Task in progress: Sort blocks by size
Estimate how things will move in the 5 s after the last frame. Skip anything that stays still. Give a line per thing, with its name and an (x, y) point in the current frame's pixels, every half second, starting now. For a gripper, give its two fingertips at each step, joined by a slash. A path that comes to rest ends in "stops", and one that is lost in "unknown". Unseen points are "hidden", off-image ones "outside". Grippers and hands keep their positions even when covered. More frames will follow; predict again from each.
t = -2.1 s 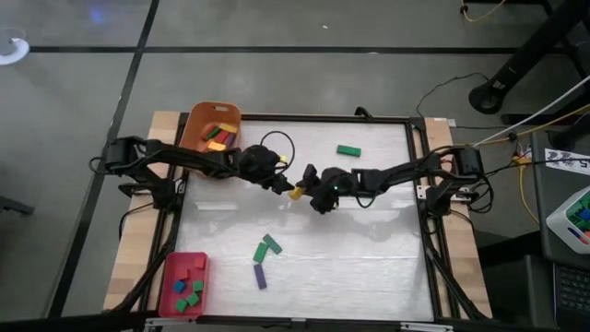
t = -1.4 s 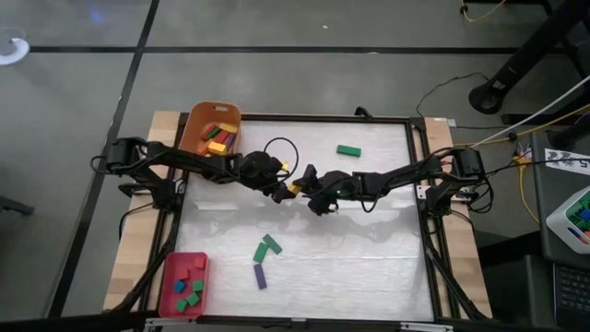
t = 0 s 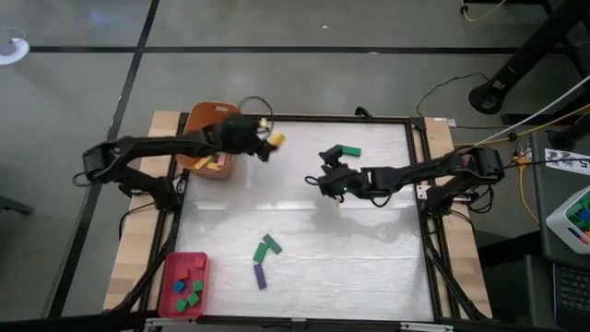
robot's left gripper: (275, 147)/(279, 149) (230, 132)/(237, 134) (229, 134)/(240, 137) stops
robot's right gripper: (321, 165)/(318, 153) (345, 181)/(341, 168) (365, 191)/(365, 176) (361, 187)/(368, 174) (362, 188)/(373, 179) (357, 185)/(368, 176) (357, 187)/(368, 178) (359, 189)/(370, 180) (359, 190)/(370, 181) (359, 189)/(365, 184) (332, 182)/(335, 178)

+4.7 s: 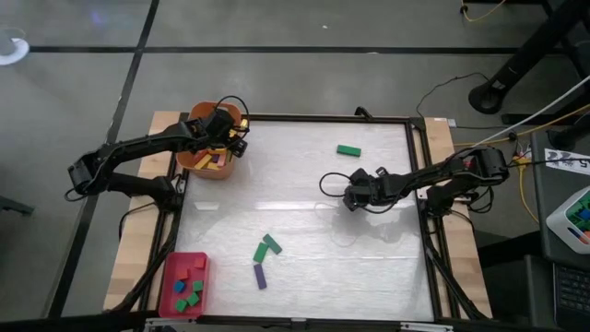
robot's left gripper: (229, 132)/(239, 139) (245, 143)/(253, 149) (283, 164)/(287, 170) (300, 174)/(305, 178) (308, 175)/(313, 178) (310, 176)/(311, 176) (308, 165)/(309, 166) (263, 130)/(264, 131) (224, 126)/(228, 127) (217, 128)/(225, 130) (217, 128)/(225, 129)
robot's right gripper: (357, 186)/(360, 183) (320, 177)/(322, 173) (314, 172)/(316, 167) (312, 176)/(313, 171) (311, 177)/(312, 171) (312, 176)/(313, 171) (312, 176)/(314, 165) (329, 163)/(331, 152) (342, 154)/(343, 143) (346, 155)/(347, 144) (351, 156)/(352, 145)

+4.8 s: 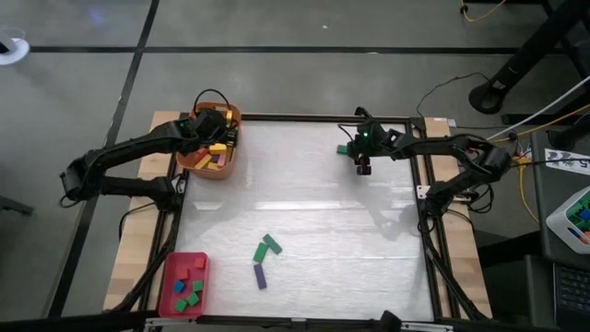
green rectangular block: (348, 150) (340, 152) (331, 155) (316, 161) (308, 167) (310, 169) (311, 170) (310, 168) (309, 167) (308, 167) (281, 154)
robot's left gripper: (217, 128)/(225, 129) (218, 128)/(225, 129) (244, 134)/(251, 135) (277, 160)/(283, 161) (293, 164)/(299, 166) (294, 167)/(299, 169) (294, 168)/(299, 169) (302, 172)/(307, 173) (301, 169)/(306, 170) (302, 168)/(306, 170) (296, 164)/(298, 165)
robot's right gripper: (349, 156)/(349, 145) (351, 157)/(351, 149) (340, 157)/(340, 150) (313, 165)/(314, 158) (310, 170)/(311, 163) stops

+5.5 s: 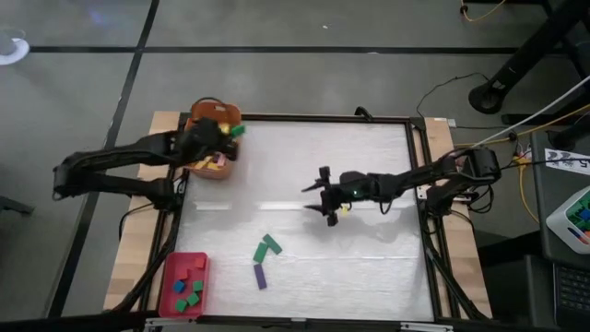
green rectangular block: (235, 133) (209, 161) (209, 161) (208, 160) (208, 160) (208, 160) (208, 160) (208, 160) (208, 160) (208, 160) hidden
green rectangular block: (261, 252) (261, 252) (261, 252) (261, 252) hidden hidden hidden hidden hidden hidden (240, 144)
robot's left gripper: (231, 135)/(233, 136) (210, 139)/(217, 141) (242, 172)/(246, 176) (251, 230)/(256, 234) (259, 250)/(265, 254) (257, 252)/(263, 256) (257, 248)/(266, 255) (256, 249)/(263, 254) (260, 249)/(265, 253) (272, 219)/(276, 222) (248, 154)/(253, 157)
robot's right gripper: (304, 204)/(302, 190) (299, 227)/(297, 212) (293, 234)/(290, 220) (303, 220)/(300, 208) (305, 201)/(301, 189) (306, 202)/(303, 190) (306, 204)/(302, 192) (320, 196)/(316, 184) (347, 191)/(346, 178) (352, 200)/(351, 186) (357, 202)/(356, 188)

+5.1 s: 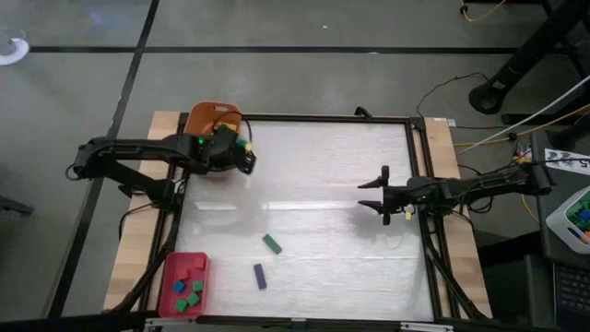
green rectangular block: (240, 144) hidden (213, 160) stops
robot's left gripper: (239, 147)/(245, 150) (217, 135)/(225, 137) (223, 129)/(234, 132) (281, 156)/(287, 162) (300, 199)/(304, 208) (299, 211)/(300, 221) (292, 232)/(291, 243) (291, 231)/(289, 242) (279, 236)/(275, 246) (277, 239)/(272, 249) (275, 242)/(273, 246)
robot's right gripper: (358, 202)/(357, 188) (365, 199)/(365, 185) (369, 196)/(370, 182) (370, 197)/(371, 183) (370, 199)/(371, 184) (372, 188)/(376, 173) (376, 192)/(378, 177) (372, 197)/(374, 182) (369, 201)/(370, 187) stops

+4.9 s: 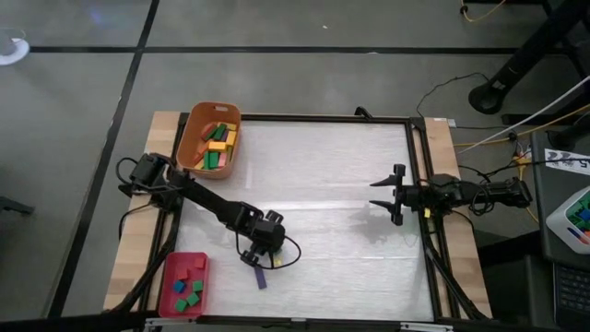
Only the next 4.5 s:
robot's left gripper: (275, 242)/(271, 248) (269, 212)/(268, 217) (237, 157)/(237, 162) (221, 136)/(225, 142) (223, 136)/(230, 144) (245, 188)/(253, 196) (252, 247)/(264, 251) (256, 276)/(267, 275) (259, 276)/(265, 276) (279, 240)/(283, 240)

